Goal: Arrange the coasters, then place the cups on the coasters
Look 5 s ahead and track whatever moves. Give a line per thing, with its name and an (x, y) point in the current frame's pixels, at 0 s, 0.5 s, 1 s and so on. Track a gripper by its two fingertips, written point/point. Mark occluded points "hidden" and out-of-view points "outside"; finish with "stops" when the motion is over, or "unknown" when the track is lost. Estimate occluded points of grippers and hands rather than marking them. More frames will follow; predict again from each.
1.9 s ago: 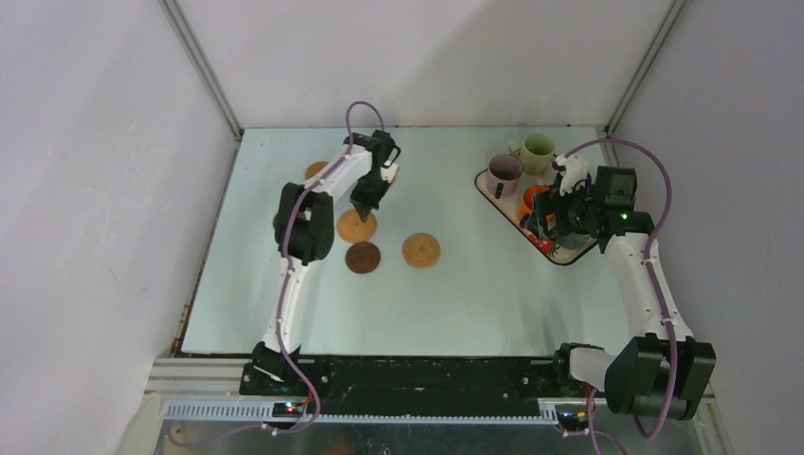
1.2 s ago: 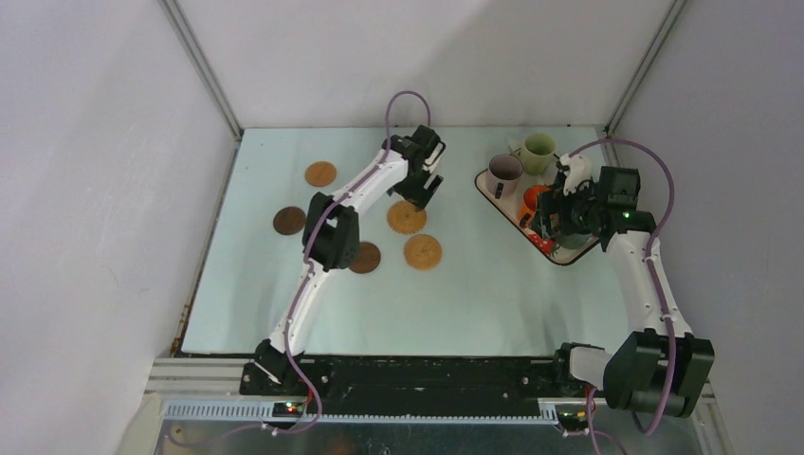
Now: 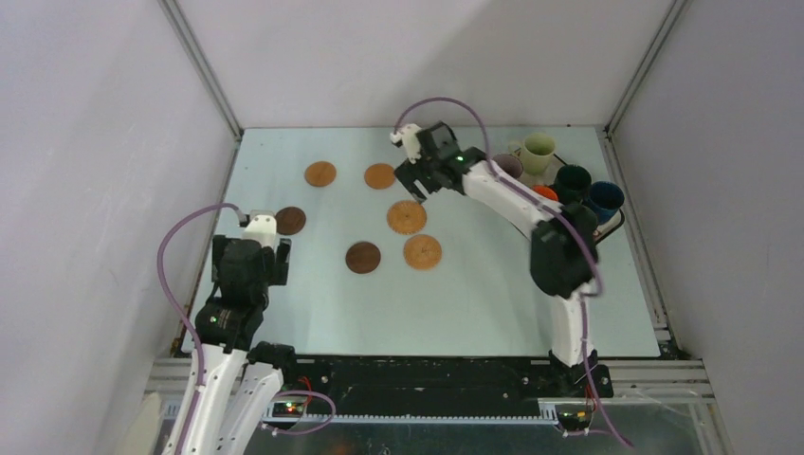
woven tan coaster: (406, 216) (407, 215) (415, 209) (421, 206) stops
right gripper: (421, 201)/(435, 191) (395, 216)/(414, 225) (401, 210)/(420, 219) (406, 206)/(426, 216) (406, 204)/(426, 215) (404, 204)/(425, 215) (384, 163)/(406, 179) (366, 178)/(392, 191) (349, 197)/(379, 206) (344, 196)/(374, 207) (347, 189)/(377, 197)

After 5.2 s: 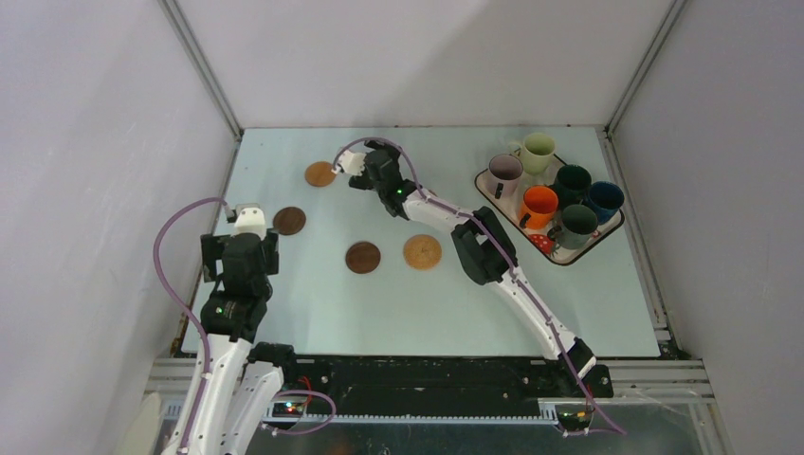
smooth orange coaster: hidden hidden (349, 216) (331, 243) (323, 263) (322, 264) (320, 264) (319, 264) (311, 260) stops
right gripper: (350, 185)/(379, 191) (347, 200)/(377, 205) (324, 227)/(356, 232) (302, 254)/(336, 256) (291, 272)/(326, 270) (291, 267)/(329, 267) (300, 267)/(337, 269) (309, 268)/(344, 271) (307, 265)/(342, 269) (322, 249)/(358, 256) (344, 231)/(381, 242)

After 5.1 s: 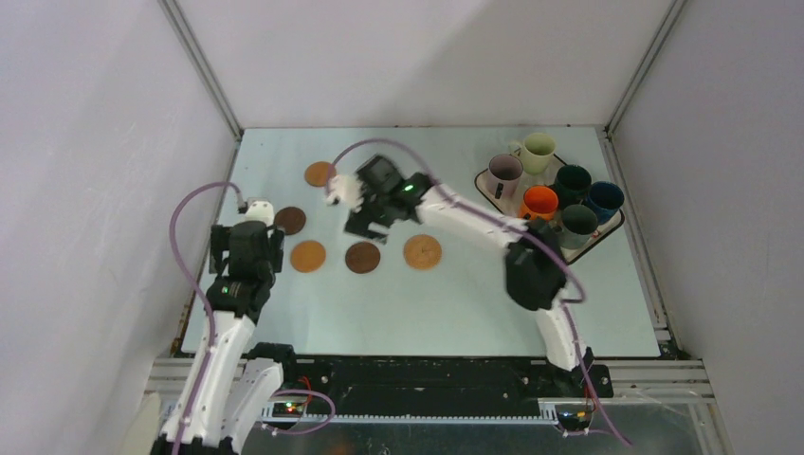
dark brown coaster: (289, 220) (289, 220) (289, 220) (290, 220) (291, 220) (299, 220) (311, 219) stops
left gripper: (214, 271)/(276, 270) (249, 239)/(294, 244) (288, 213)/(311, 221) (296, 214)/(315, 222) (294, 209)/(314, 219) (302, 205)/(326, 217) (316, 202)/(344, 215) (319, 199)/(341, 212) (314, 196)/(327, 208) (314, 202)/(326, 214) (315, 207)/(331, 221)
right gripper: (347, 229)/(383, 240) (424, 225)/(455, 243) (475, 258)/(499, 274) (483, 262)/(507, 278) (486, 260)/(508, 275) (488, 258)/(510, 273) stops

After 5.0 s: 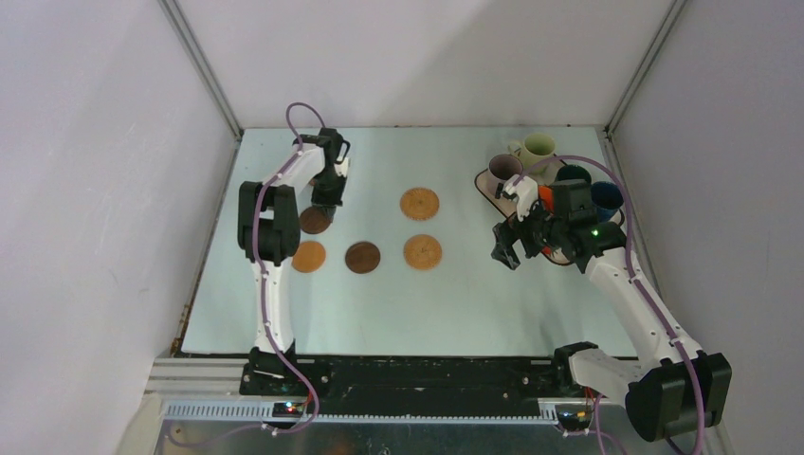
dark brown coaster: (315, 219) (315, 219) (315, 219) (321, 218) (352, 213) (359, 212) (363, 212) stops
left gripper: (315, 207)/(332, 221) (315, 214)/(344, 222) (313, 217)/(352, 224) (318, 215)/(362, 223) (350, 209)/(392, 220) (359, 207)/(401, 218) (363, 206)/(404, 216) (363, 201)/(404, 208) (332, 181)/(371, 179) (313, 175)/(351, 165) (315, 179)/(352, 164)

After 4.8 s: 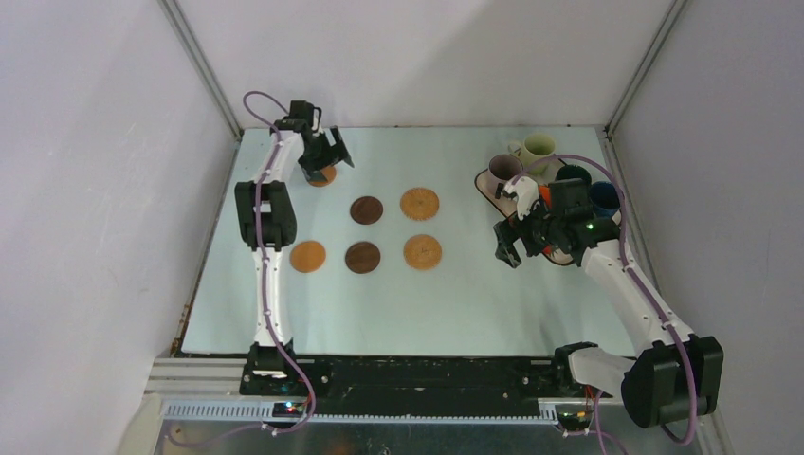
smooth orange coaster: (320, 173) (320, 174) (315, 181) (303, 194) (303, 195) (303, 195) (303, 195) (303, 195) (300, 203) (301, 207) (304, 210)
left gripper: (315, 180)/(353, 167) (315, 179)/(350, 161) (300, 188)/(334, 168) (288, 201)/(324, 189) (288, 210)/(323, 202) (284, 194)/(320, 186) (290, 194)/(327, 185) (299, 196)/(334, 186) (301, 205)/(336, 195) (304, 209)/(339, 201) (307, 208)/(342, 201)

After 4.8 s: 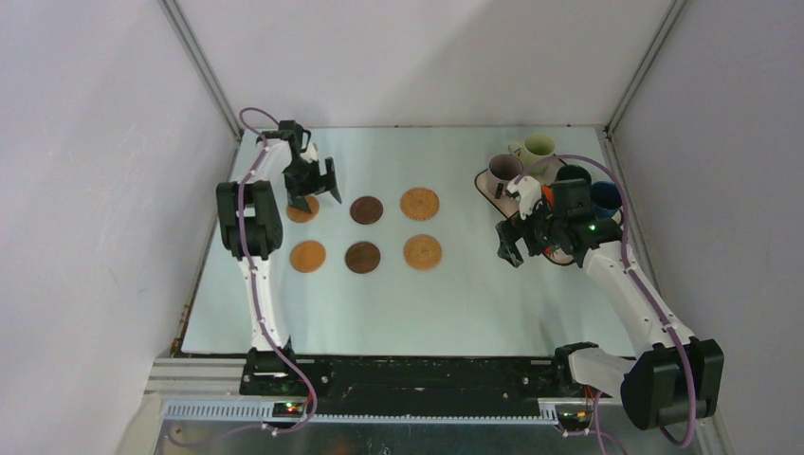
left gripper: (305, 211)/(340, 204) (310, 203)/(345, 196) (315, 195)/(350, 189) (313, 204)/(348, 198) (311, 204)/(347, 198) (311, 197)/(346, 191) (310, 200)/(345, 195) (316, 201)/(350, 193) (320, 203)/(349, 193) (319, 203)/(335, 200) (318, 204)/(325, 205)

